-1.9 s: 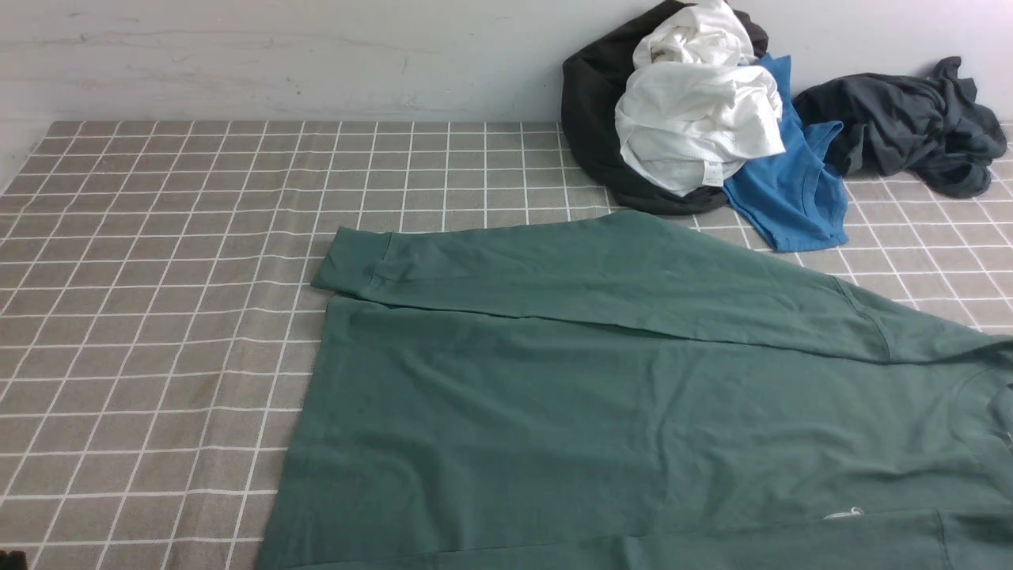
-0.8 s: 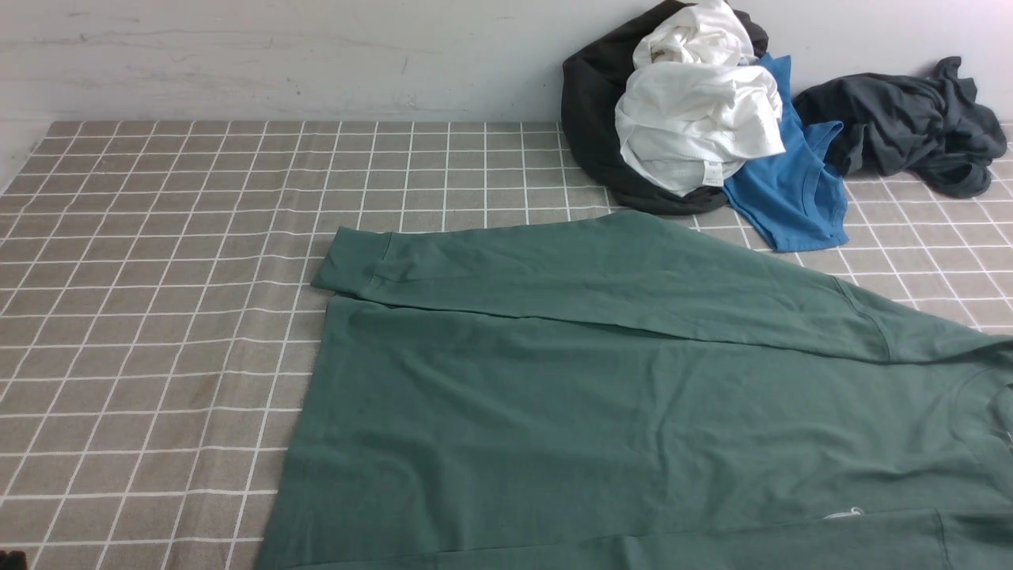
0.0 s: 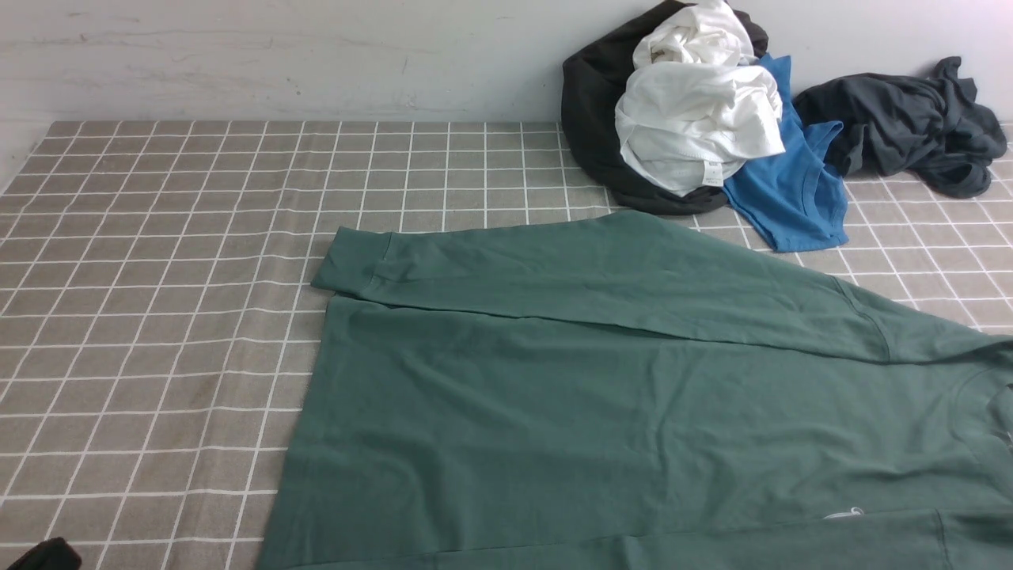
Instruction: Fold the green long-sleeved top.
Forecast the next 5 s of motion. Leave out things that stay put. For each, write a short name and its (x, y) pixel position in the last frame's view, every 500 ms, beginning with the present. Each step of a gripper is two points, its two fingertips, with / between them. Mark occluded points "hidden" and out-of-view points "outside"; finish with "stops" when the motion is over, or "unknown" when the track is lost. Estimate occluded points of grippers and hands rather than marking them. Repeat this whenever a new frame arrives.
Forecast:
robot's left gripper: (46, 566)/(46, 566) (94, 528)/(94, 528) (101, 493)/(102, 493) outside outside outside (330, 479)/(331, 480) (382, 338)/(383, 339) (380, 240)/(381, 241) (337, 315)/(366, 337) (308, 241)/(363, 262)
robot's right gripper: outside outside outside outside (930, 559)/(930, 559) (920, 548)/(920, 548) (923, 543)/(923, 543) (957, 533)/(957, 533) (987, 514)/(987, 514) (997, 494)/(997, 494) (968, 426)/(968, 426)

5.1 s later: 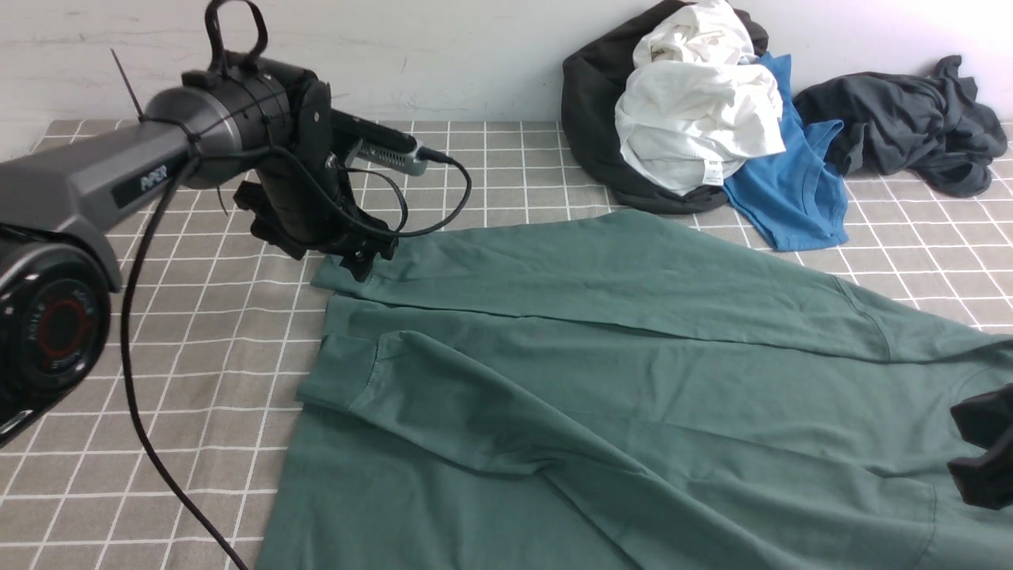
green long-sleeved top: (636, 416) (636, 416) (636, 416) (633, 415) (634, 421) (635, 427) (636, 434) (636, 434) (636, 434) (610, 441) (598, 445)
robot's left gripper: (309, 253)/(363, 273) (348, 286)/(391, 301) (375, 283)/(377, 284) (360, 247)/(363, 247) (295, 426)/(307, 428) (315, 497)/(355, 552) outside outside outside outside outside
robot's right gripper: (972, 420)/(972, 420) (972, 399)/(972, 399) (973, 395)/(973, 395) (980, 383)/(980, 383) (975, 395)/(975, 395) (928, 518)/(950, 501) (928, 554)/(951, 527) (929, 555)/(952, 528) (932, 553)/(955, 525) outside outside

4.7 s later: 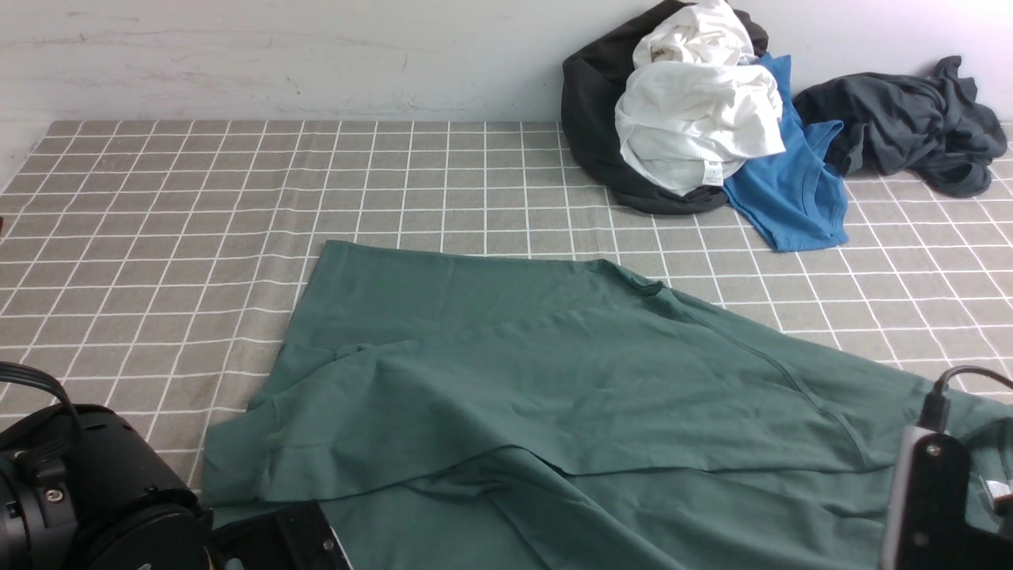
green long-sleeved top: (598, 445) (598, 445) (595, 421) (591, 385) (593, 362) (600, 354) (602, 355) (602, 356) (631, 349) (665, 341) (637, 344)
robot's left gripper: outside outside outside (218, 416)/(220, 418) (308, 221)/(309, 222) (328, 209)/(340, 219) (297, 230)/(338, 250) (309, 369)/(311, 370) (309, 369)/(309, 369) (257, 240)/(257, 240) (165, 131)/(165, 131)
robot's right gripper: outside outside outside (867, 381)/(867, 380) (823, 289)/(824, 289) (828, 278)/(836, 272) (886, 279)/(938, 268) (1003, 434)/outside (984, 435)/outside outside (751, 147)/(756, 145)

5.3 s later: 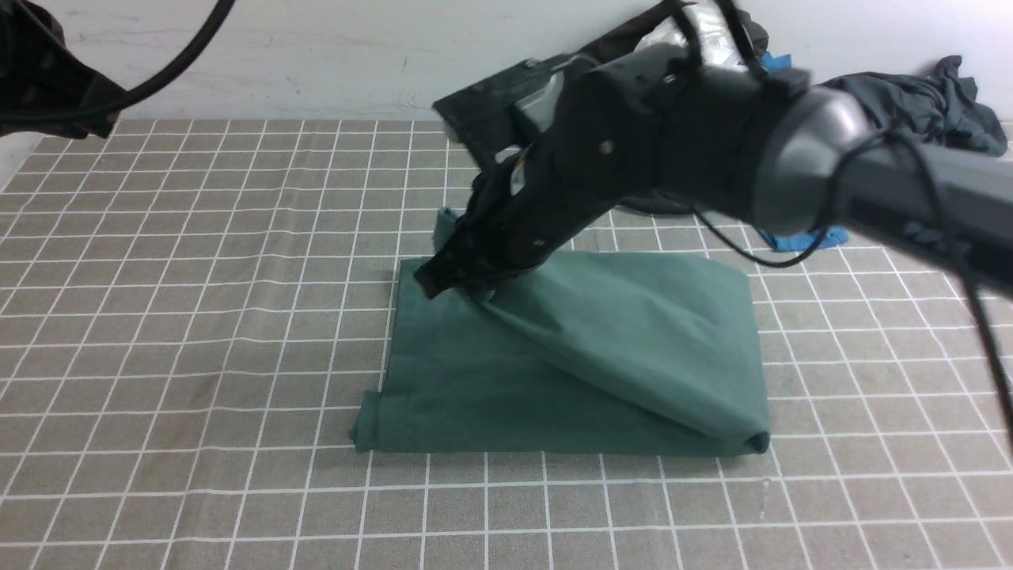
robot's left gripper: (73, 110)/(73, 110) (61, 112)/(61, 112) (266, 244)/(266, 244) (442, 378)/(442, 378) (427, 344)/(427, 344) (152, 367)/(152, 367) outside stops
robot's right gripper: (470, 266)/(474, 263) (387, 363)/(423, 337) (647, 297)/(693, 268) (695, 324)/(734, 315) (728, 196)/(774, 185) (904, 158)/(959, 145) outside outside outside outside outside

